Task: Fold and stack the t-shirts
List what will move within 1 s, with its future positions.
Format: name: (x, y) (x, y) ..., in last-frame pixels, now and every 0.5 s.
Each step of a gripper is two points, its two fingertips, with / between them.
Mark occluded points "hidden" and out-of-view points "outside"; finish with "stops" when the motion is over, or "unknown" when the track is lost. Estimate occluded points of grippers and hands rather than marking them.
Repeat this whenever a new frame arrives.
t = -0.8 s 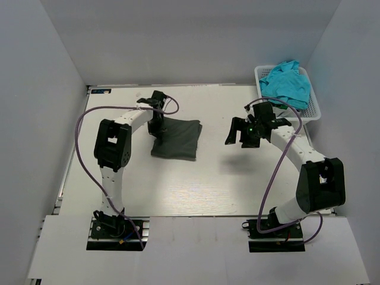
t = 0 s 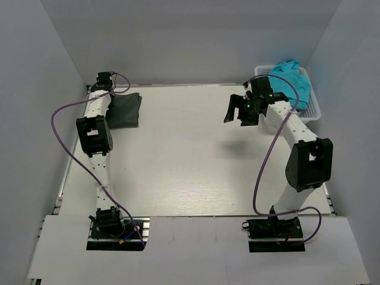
folded dark gray t-shirt: (122, 110) (116, 107) (113, 106)
robot's left gripper: (103, 111)/(103, 111) (95, 101)/(95, 101) (85, 103)/(102, 100)
robot's right gripper: (225, 121)/(241, 124) (224, 113)/(240, 118) (225, 114)/(241, 119)

